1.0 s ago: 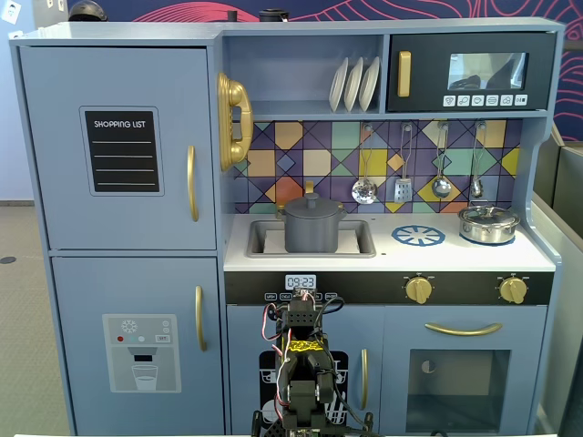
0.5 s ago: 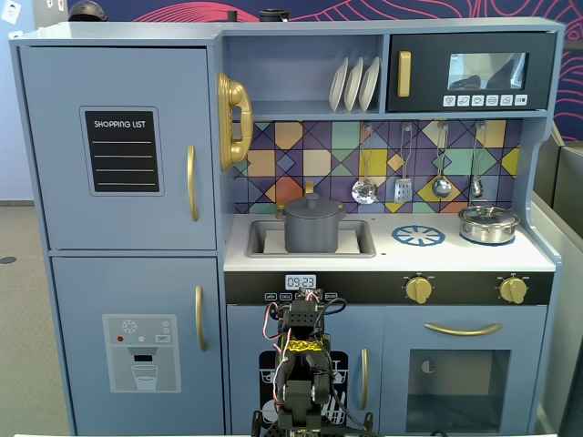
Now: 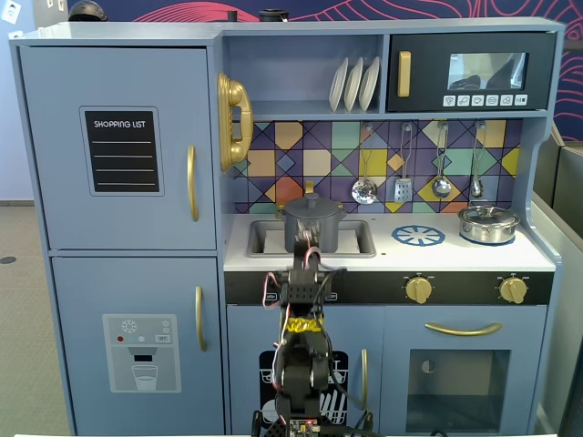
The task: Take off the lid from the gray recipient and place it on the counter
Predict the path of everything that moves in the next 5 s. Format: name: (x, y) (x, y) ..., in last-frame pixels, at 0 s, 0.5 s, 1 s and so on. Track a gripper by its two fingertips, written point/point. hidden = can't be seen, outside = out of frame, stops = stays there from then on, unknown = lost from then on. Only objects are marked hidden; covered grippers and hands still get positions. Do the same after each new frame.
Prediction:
gray pot lid: (312, 206) (312, 206) (312, 206) (312, 206) (312, 205) (325, 200) (361, 196) (404, 218) (412, 238) (413, 247) (413, 247)
black robot gripper: (304, 256)/(312, 256) (305, 236)/(318, 235) (305, 215)/(323, 214) (305, 199)/(326, 197) (306, 197)/(320, 196) (320, 192)/(329, 192) (356, 189)/(365, 189) (399, 210)/(409, 211) (408, 230)/(418, 231) (409, 238)/(420, 239) (407, 240)/(428, 242)

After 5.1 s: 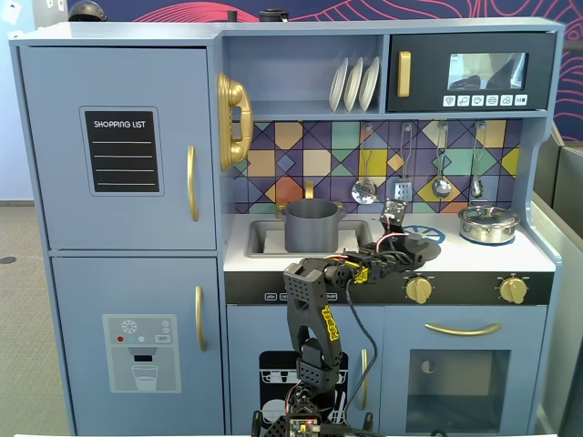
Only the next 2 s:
black robot gripper: (407, 240)/(429, 243) (404, 226)/(428, 222) (340, 265)/(355, 267) (316, 289)/(326, 290) (297, 308)/(303, 308)

